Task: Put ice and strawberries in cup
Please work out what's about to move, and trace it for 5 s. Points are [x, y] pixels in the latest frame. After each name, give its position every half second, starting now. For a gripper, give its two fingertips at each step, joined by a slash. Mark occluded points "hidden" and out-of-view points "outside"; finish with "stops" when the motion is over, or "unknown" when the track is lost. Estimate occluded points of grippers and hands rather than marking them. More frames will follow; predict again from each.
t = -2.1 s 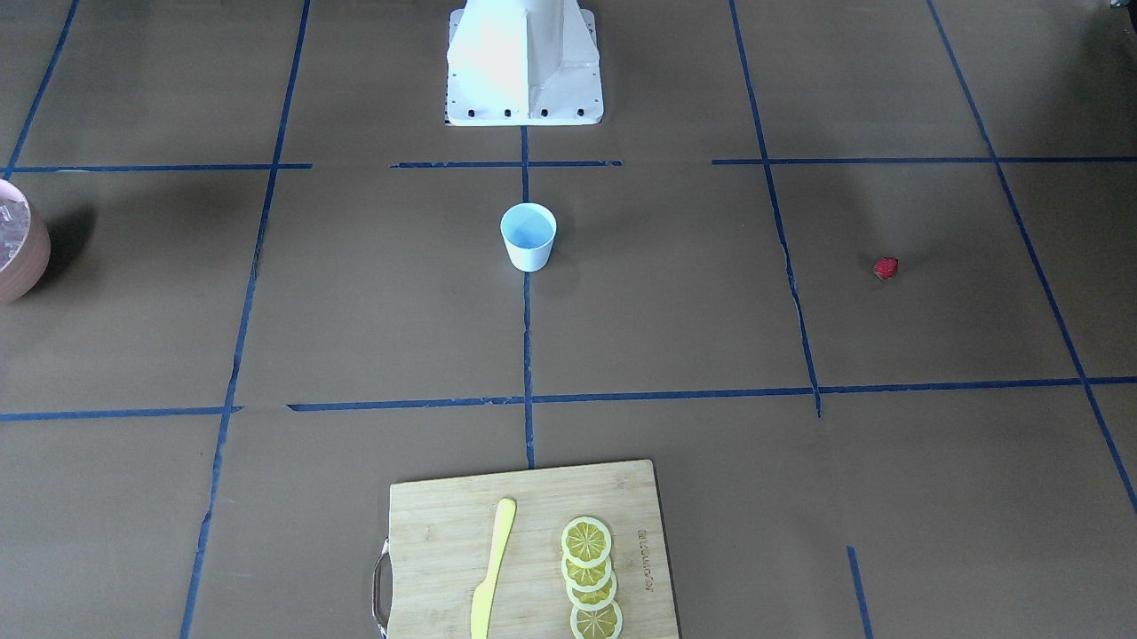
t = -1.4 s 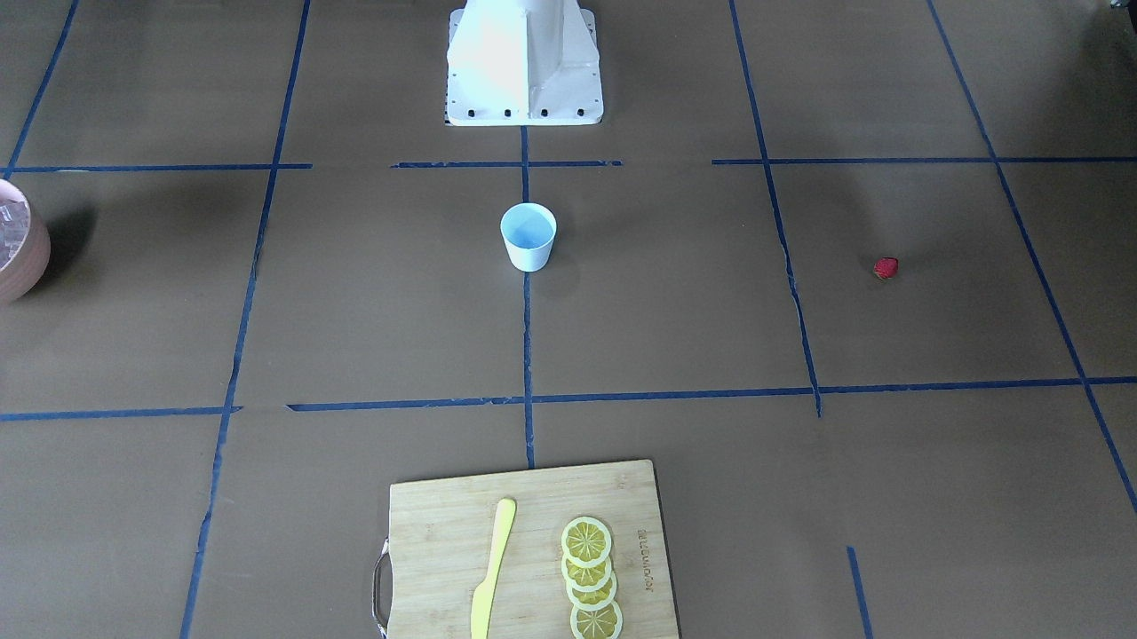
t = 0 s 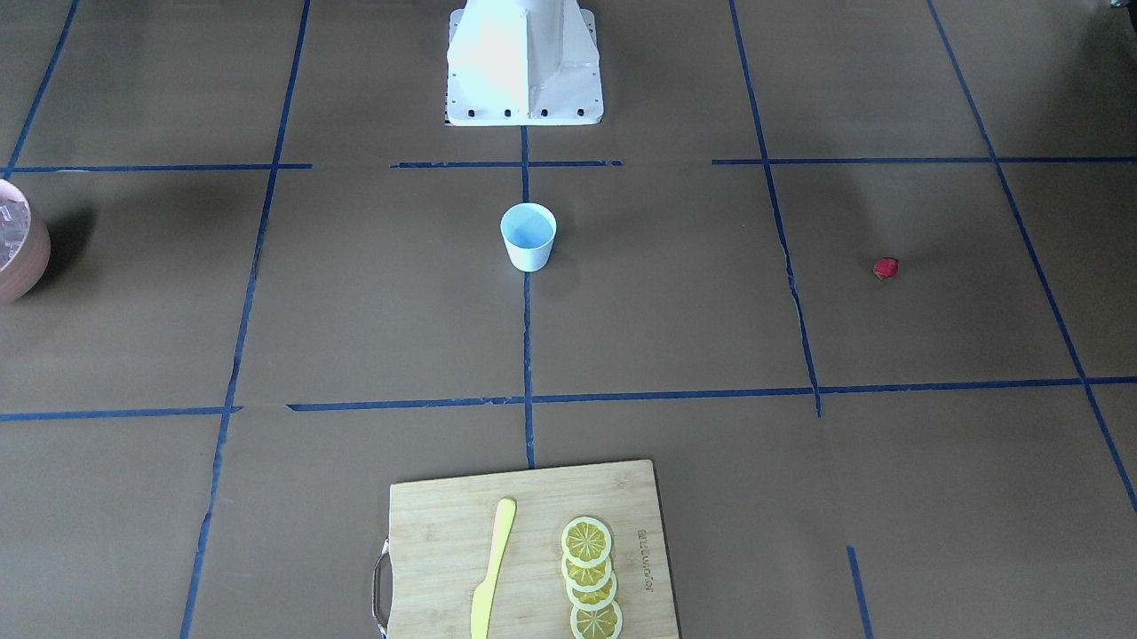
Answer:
clear ice cube: hidden hidden hidden hidden [69, 300] [289, 263] [449, 225] [504, 211] [519, 214] [533, 217] hidden
robot's right gripper: outside outside outside outside [36, 290]/[12, 297] [324, 264]/[303, 268] [480, 218]/[462, 222] [521, 207]/[504, 211] [539, 210]/[522, 213] stops

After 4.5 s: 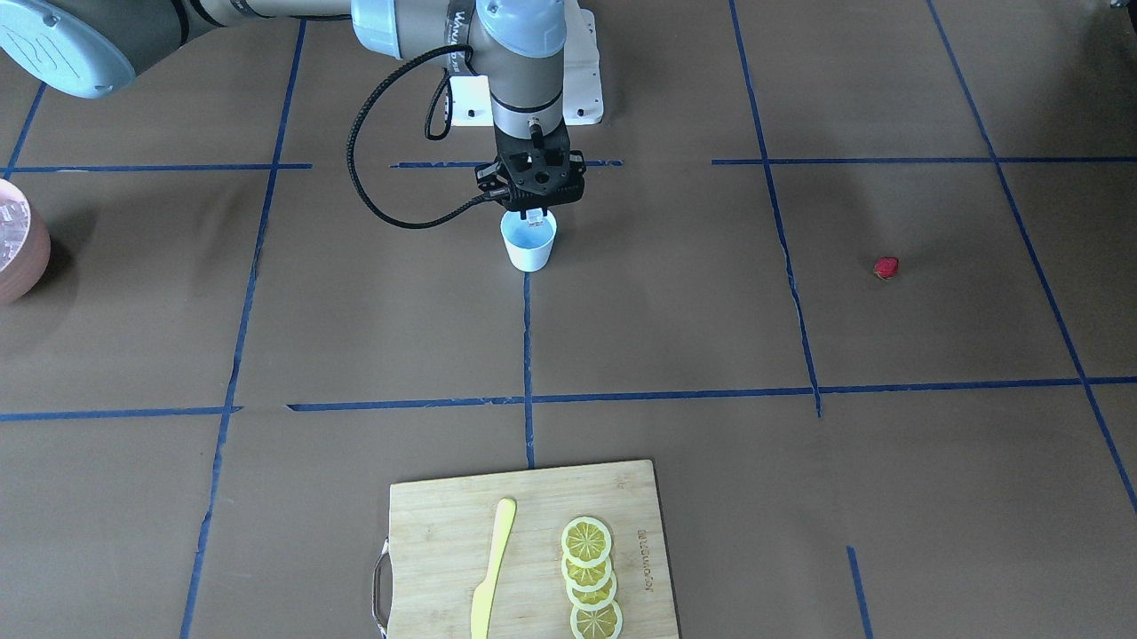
robot's right gripper: [544, 215]/[527, 218] [544, 215]/[526, 218] [555, 210]/[515, 217] [565, 204]/[502, 214] [509, 201]/[436, 208] [317, 209]/[234, 214] [137, 206]/[49, 217] [22, 192]/outside [3, 213]/outside [7, 209]/outside [1, 210]/outside

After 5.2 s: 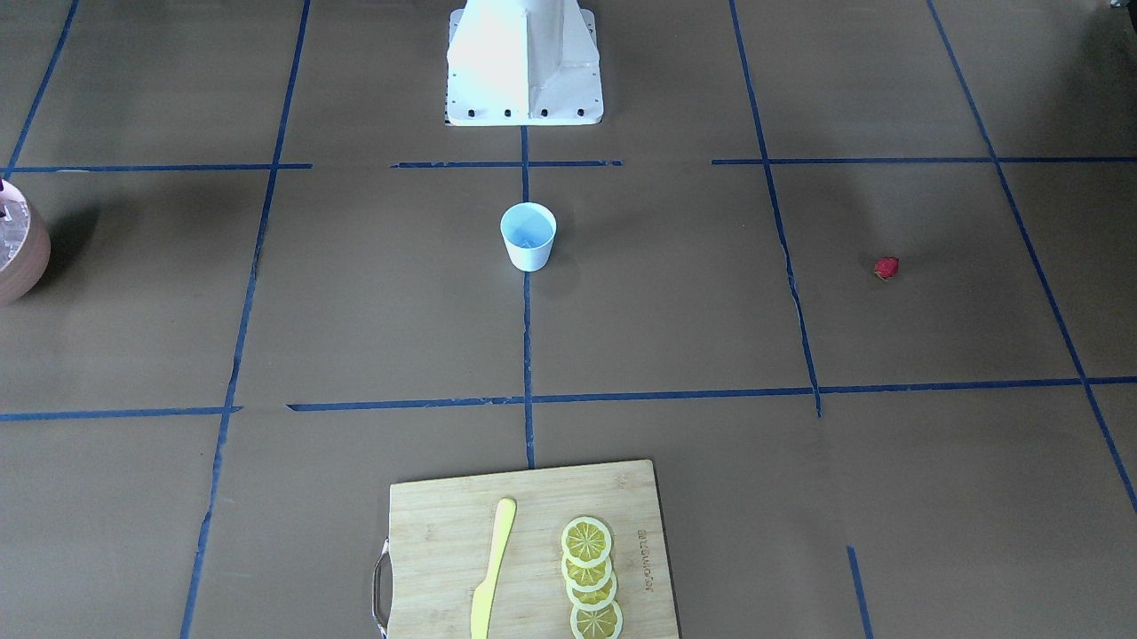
robot's right gripper: [4, 213]/outside [11, 216]/outside [10, 216]/outside [5, 218]/outside [7, 220]/outside [8, 221]/outside outside outside [35, 214]/[12, 221] [242, 213]/[220, 219] [428, 185]/[409, 188]

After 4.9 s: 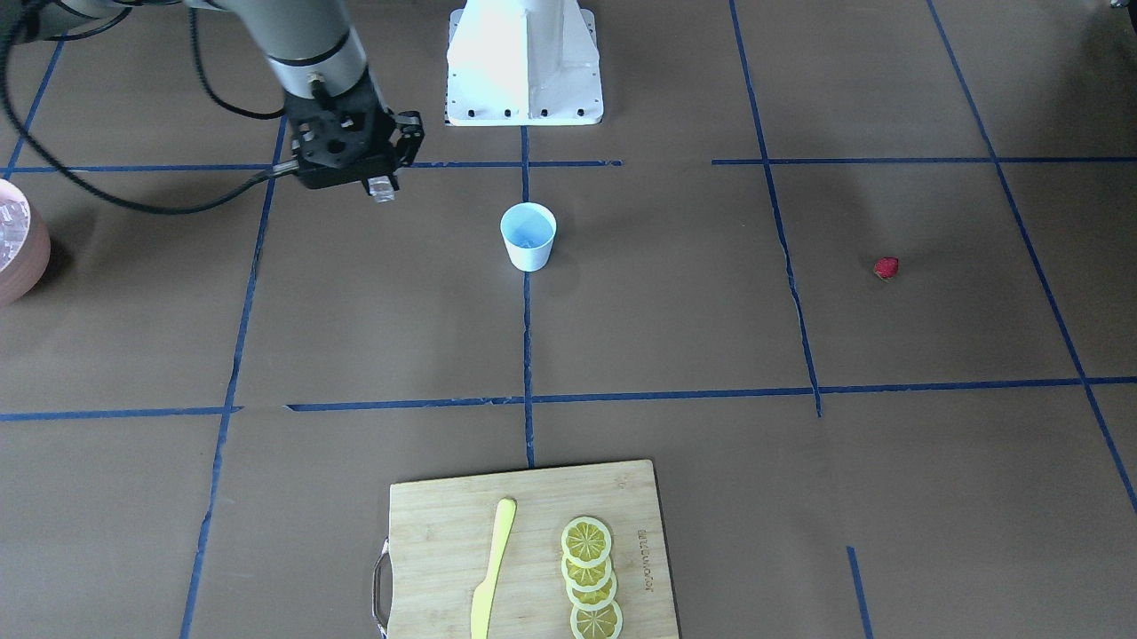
clear ice cube: [380, 188] [468, 199] [528, 206] hidden hidden hidden hidden hidden hidden hidden hidden
robot's right gripper: [397, 188]/[377, 192] [516, 196]/[498, 198] [542, 209]/[525, 211] [542, 211]/[525, 213] [548, 211]/[519, 214] [551, 210]/[517, 213] [529, 202]/[460, 206] [362, 193]/[283, 201] [166, 179]/[76, 191] [62, 177]/outside outside

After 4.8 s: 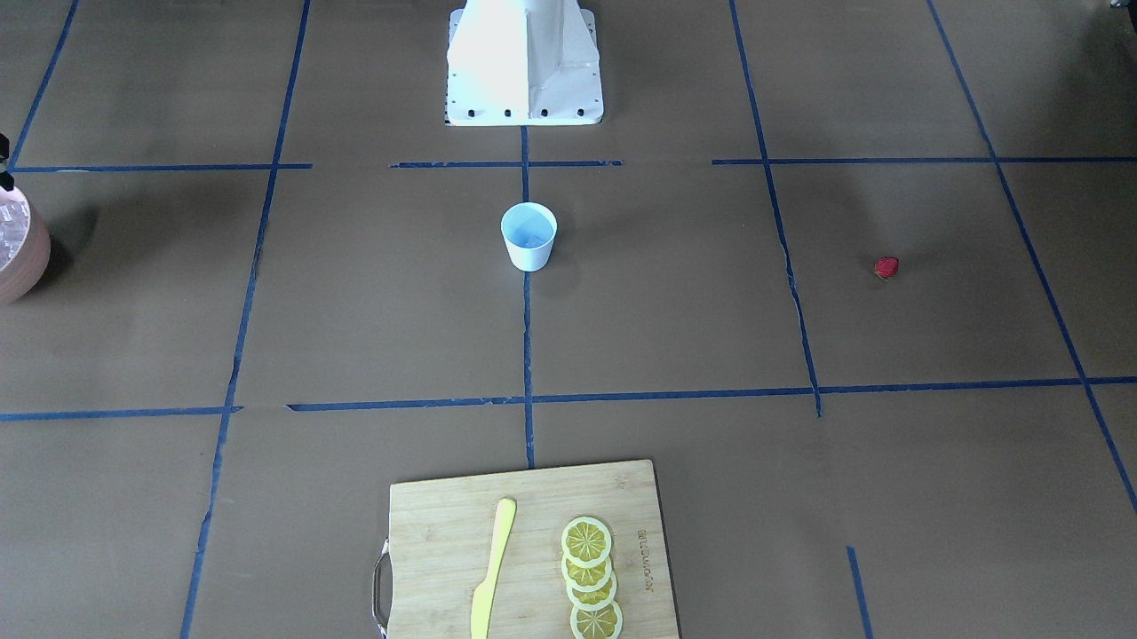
robot's right gripper: [14, 187]/outside outside outside outside outside outside outside outside outside outside [68, 235]/[47, 241]

